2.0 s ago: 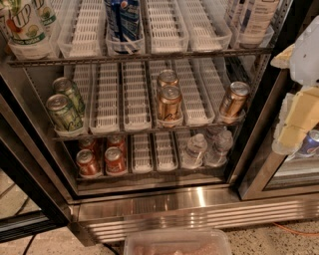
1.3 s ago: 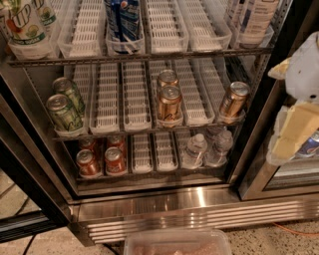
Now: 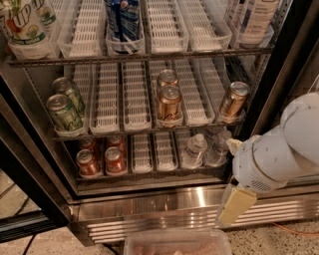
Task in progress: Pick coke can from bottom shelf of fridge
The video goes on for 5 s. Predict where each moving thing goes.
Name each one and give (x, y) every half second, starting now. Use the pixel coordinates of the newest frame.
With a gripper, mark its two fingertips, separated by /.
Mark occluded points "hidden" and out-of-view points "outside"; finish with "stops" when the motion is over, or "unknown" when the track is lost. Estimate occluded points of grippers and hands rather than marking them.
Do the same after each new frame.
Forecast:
robot gripper: (221, 225)/(227, 141) (207, 227)/(217, 149) (192, 228)/(207, 156) (180, 230)/(199, 161) (172, 231)/(192, 161) (149, 231)/(176, 164) (129, 220)/(165, 160) (126, 219)/(164, 161) (120, 217)/(161, 163) (109, 211)/(156, 165) (105, 205)/(155, 163)

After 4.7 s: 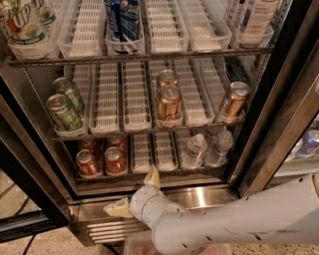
robot gripper: (105, 209)/(154, 166) (106, 203)/(155, 161) (103, 200)/(154, 161) (98, 196)/(150, 162) (94, 192)/(148, 162) (91, 189)/(146, 162) (90, 188)/(146, 161) (95, 179)/(138, 157) (99, 173)/(135, 155) (100, 171)/(135, 155) (101, 170)/(133, 155)

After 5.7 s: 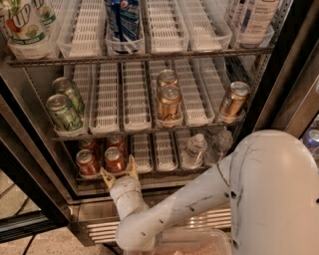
red coke can: (115, 160) (115, 160) (115, 160) (115, 160) (115, 160) (116, 160) (117, 159) (117, 158) (118, 156) (119, 154) (119, 153)
robot gripper: (101, 168)/(131, 155) (100, 168)/(130, 155) (100, 163)/(131, 152) (101, 159)/(132, 149) (101, 157)/(130, 148) (103, 157)/(128, 150) (104, 157)/(127, 151) (104, 156)/(127, 150) (104, 153)/(128, 147) (104, 151)/(128, 146) (104, 150)/(128, 144)

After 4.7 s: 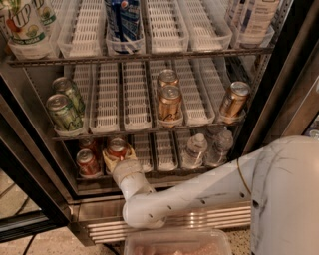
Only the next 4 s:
red coke can: (119, 153) (120, 152) (129, 156) (138, 160) (148, 159) (147, 160) (146, 162) (145, 171) (144, 180)
red coke can: (116, 149) hidden (115, 158) stops
robot gripper: (104, 150)/(128, 145) (106, 150)/(130, 144) (114, 156)/(139, 146) (125, 162)/(148, 148) (135, 160)/(159, 146) (134, 161)/(157, 147) (133, 163)/(156, 148) (132, 172)/(155, 158) (130, 180)/(154, 167)

